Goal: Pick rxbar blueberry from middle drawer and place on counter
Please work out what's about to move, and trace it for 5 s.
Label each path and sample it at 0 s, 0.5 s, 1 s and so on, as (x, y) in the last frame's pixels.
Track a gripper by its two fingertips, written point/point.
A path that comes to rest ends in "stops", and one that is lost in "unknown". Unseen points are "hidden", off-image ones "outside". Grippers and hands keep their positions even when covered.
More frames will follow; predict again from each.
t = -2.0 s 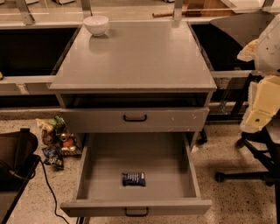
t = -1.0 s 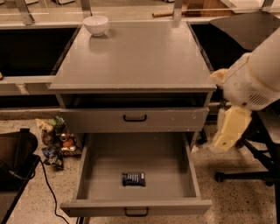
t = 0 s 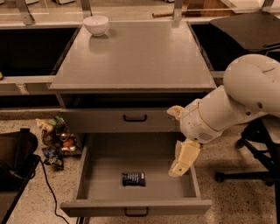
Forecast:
robot gripper with yellow fingers: (168, 112)/(170, 175) (165, 125)/(168, 183) (163, 137)/(166, 191) (160, 146)/(163, 195) (156, 145)/(157, 191) (151, 145)/(151, 187) (143, 147)/(142, 187) (142, 148)/(141, 188) (139, 151)/(138, 190) (135, 156)/(135, 193) (130, 164)/(130, 194)

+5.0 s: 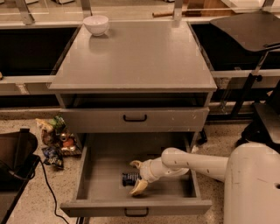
blue rxbar blueberry bar: (133, 179) (134, 180) (134, 182) (140, 175) (142, 170) (144, 166) (145, 155) (146, 145) (148, 131) (150, 115) (151, 96)
robot gripper with yellow fingers: (130, 164)/(130, 194) (129, 169)/(129, 191) (127, 175)/(128, 187) (133, 167)/(133, 181) (135, 162)/(136, 177) (137, 158)/(138, 173) (137, 148)/(139, 165) (137, 138)/(140, 155) (139, 124)/(142, 142) (141, 107)/(144, 126) (142, 88)/(146, 108)

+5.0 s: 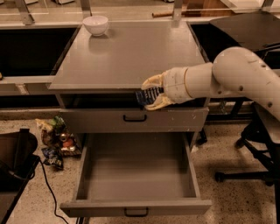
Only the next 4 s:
blue rxbar blueberry bar: (151, 96) (151, 93) (154, 74) (159, 55) (162, 47) (161, 50) (161, 55) (160, 61) (158, 67)
robot gripper with yellow fingers: (142, 88)/(146, 108) (142, 84)/(145, 105) (146, 63)/(147, 84) (152, 42)/(151, 62) (157, 34)/(153, 52) (156, 39)/(152, 53) (157, 43)/(153, 55) (166, 37)/(154, 61) (175, 31)/(154, 68)

